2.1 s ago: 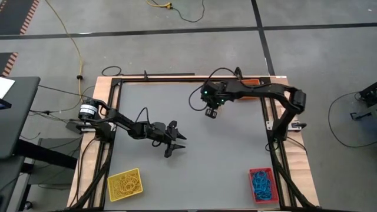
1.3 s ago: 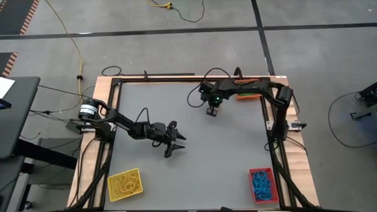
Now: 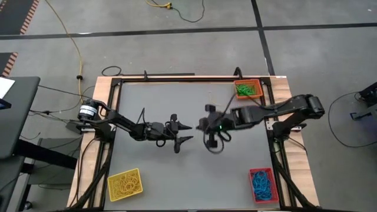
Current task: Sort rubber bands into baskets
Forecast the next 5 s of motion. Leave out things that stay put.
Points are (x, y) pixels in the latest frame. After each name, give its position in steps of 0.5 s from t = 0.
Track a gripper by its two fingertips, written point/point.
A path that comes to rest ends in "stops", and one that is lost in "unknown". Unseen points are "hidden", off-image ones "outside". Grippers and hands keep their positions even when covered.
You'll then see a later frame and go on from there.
yellow rubber band: hidden (195, 149) (190, 151) (190, 151) (190, 148) (190, 151) (183, 152) (164, 158) (148, 171) (132, 179) (124, 182)
robot's left gripper: (192, 129)/(194, 136) (192, 133)/(194, 140) (191, 150)/(190, 158) (190, 151)/(188, 158) (193, 147)/(193, 153) (193, 155)/(193, 155) (185, 152)/(185, 152) (164, 155)/(164, 155) (140, 168)/(140, 168) (126, 180)/(126, 180) (121, 179)/(121, 179)
robot's right gripper: (197, 129)/(197, 128) (194, 148)/(194, 147) (192, 147)/(192, 147) (193, 149)/(193, 149) (193, 149)/(193, 149) (194, 149)/(194, 149) (195, 151)/(195, 147) (196, 149)/(196, 144) stops

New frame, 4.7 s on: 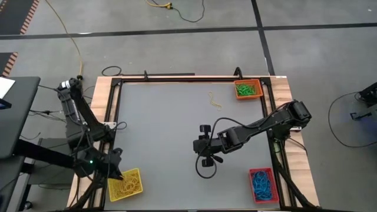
robot's left gripper: (123, 180)/(123, 180) (122, 180)/(122, 180) (121, 182)/(121, 182) (122, 179)/(121, 187) (121, 178)/(120, 188) (126, 174)/(123, 184) (131, 167)/(128, 177) (141, 151)/(141, 162) (155, 147)/(154, 157) (164, 136)/(164, 146) (166, 131)/(166, 141)
robot's right gripper: (195, 149)/(195, 144) (195, 149)/(194, 144) (194, 149)/(194, 144) (194, 149)/(194, 144) (194, 149)/(194, 144) (193, 149)/(193, 144) (194, 149)/(193, 144) (195, 143)/(195, 138) (206, 130)/(208, 126) (212, 118)/(214, 115) (209, 110)/(212, 107)

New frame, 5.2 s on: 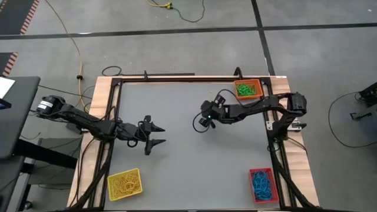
yellow rubber band: (214, 101) hidden hidden hidden hidden hidden (199, 133) (187, 140) stops
robot's left gripper: (166, 131)/(166, 140) (165, 131)/(166, 139) (168, 134)/(170, 142) (172, 137)/(174, 145) (175, 137)/(176, 145) (177, 134)/(178, 143) (183, 125)/(185, 134) (185, 133)/(185, 143) (185, 134)/(185, 141) (184, 138)/(184, 138) (185, 140)/(185, 140)
robot's right gripper: (204, 108)/(206, 105) (204, 101)/(207, 98) (209, 102)/(211, 99) (213, 103)/(215, 101) (210, 107)/(210, 107) (203, 114)/(203, 114) (196, 130)/(196, 130) (186, 138)/(186, 138) stops

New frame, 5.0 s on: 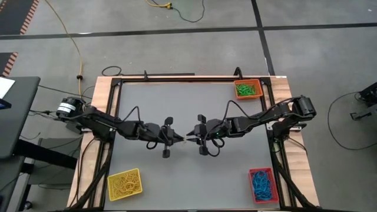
yellow rubber band: (185, 141) (176, 148) (140, 170) (136, 175) (131, 179) (127, 183) (128, 184) (128, 184) hidden (128, 184) (128, 184)
robot's left gripper: (185, 140)/(185, 140) (175, 145)/(175, 145) (145, 160)/(145, 160) (127, 177)/(127, 177) (124, 182)/(124, 182) (126, 185)/(126, 185) (128, 180)/(128, 187) (138, 172)/(137, 182) (155, 150)/(157, 159) (168, 143)/(169, 152) (178, 133)/(179, 141)
robot's right gripper: (187, 140)/(187, 136) (188, 140)/(188, 130) (188, 140)/(189, 130) (188, 140)/(189, 130) (188, 140)/(189, 130) (188, 140)/(189, 130) (188, 140)/(189, 130) (188, 141)/(189, 131) (188, 142)/(189, 133) (189, 143)/(190, 133) (188, 135)/(189, 125)

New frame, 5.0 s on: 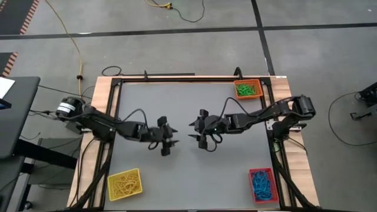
robot's left gripper: (178, 133)/(179, 141) (183, 112)/(185, 120) (169, 98)/(171, 106) (145, 96)/(147, 105) (135, 101)/(137, 109) (137, 105)/(139, 112) (142, 108)/(143, 115) (143, 111)/(145, 118) stops
robot's right gripper: (188, 135)/(189, 125) (190, 115)/(191, 105) (210, 104)/(211, 94) (230, 103)/(231, 92) (239, 108)/(241, 97) (240, 112)/(241, 102) (236, 117)/(237, 108) (236, 119)/(236, 111) stops

